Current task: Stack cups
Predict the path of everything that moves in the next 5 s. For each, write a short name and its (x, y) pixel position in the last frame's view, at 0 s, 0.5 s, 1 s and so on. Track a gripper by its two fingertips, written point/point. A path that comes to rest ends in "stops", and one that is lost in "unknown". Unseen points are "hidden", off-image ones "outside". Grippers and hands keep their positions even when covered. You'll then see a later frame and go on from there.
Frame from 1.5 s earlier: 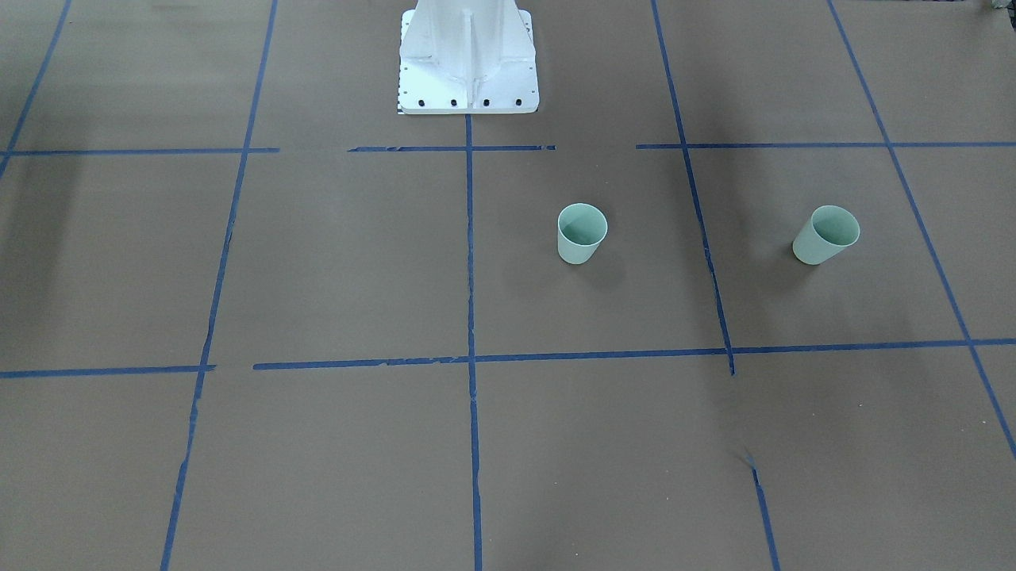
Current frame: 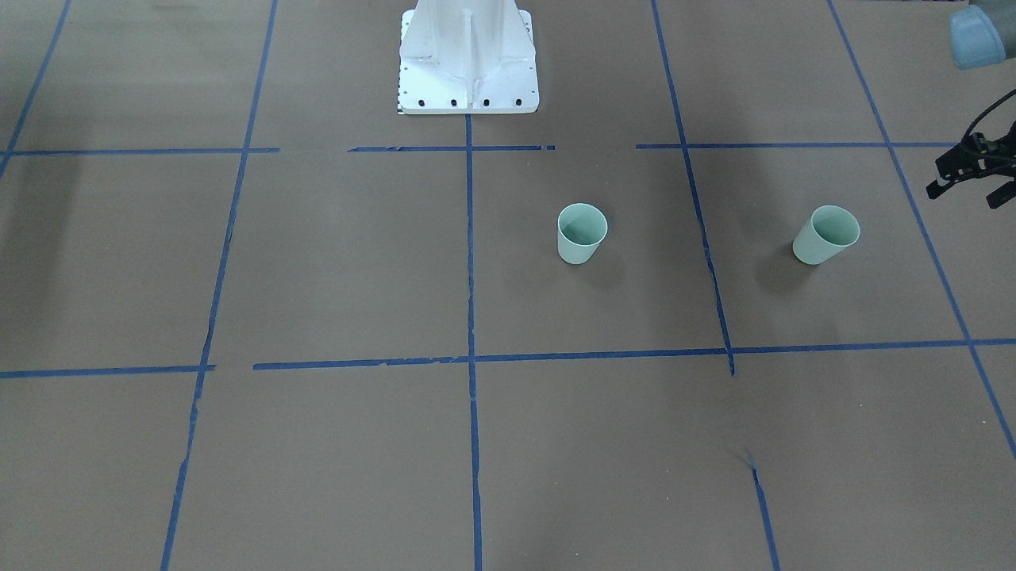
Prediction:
mint green cup: (825, 235) (825, 235) (825, 235) (825, 235) (812, 226) (760, 219) (690, 213) (619, 208) (590, 213) (584, 222) (583, 225)
robot's left gripper: (988, 204)/(932, 194) (925, 224)/(873, 222) (884, 231)/(837, 230) (856, 232)/(840, 232) (841, 225)/(839, 225) (780, 213)/(778, 213) (652, 196)/(650, 196) (621, 198)/(619, 198) (616, 202)/(614, 202) (632, 199)/(602, 209) (688, 198)/(633, 207)

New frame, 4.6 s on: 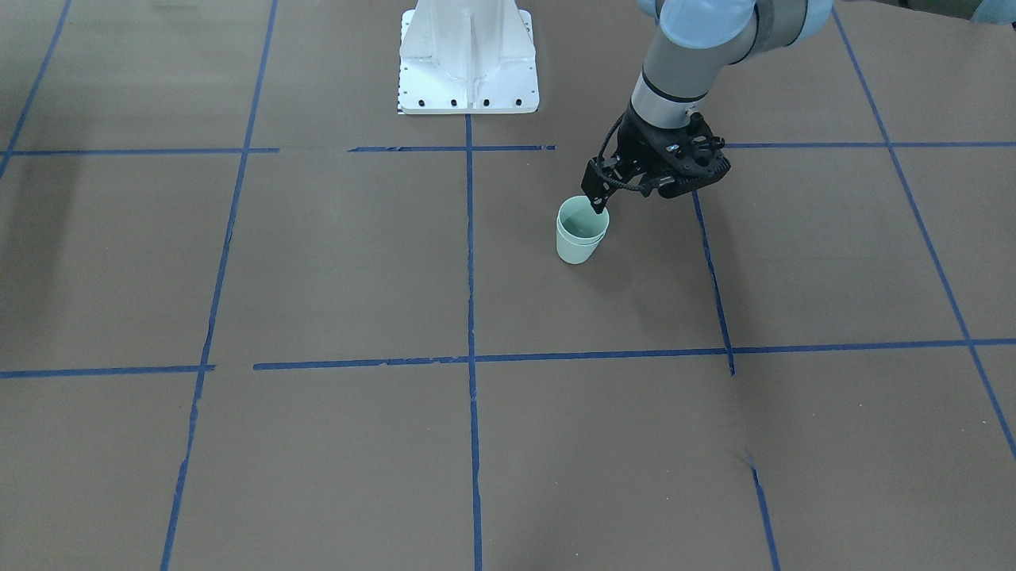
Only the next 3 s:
robot's left gripper: (639, 195)/(600, 208) (725, 206)/(667, 212) (920, 216)/(852, 208) outside/(1013, 171) outside stops

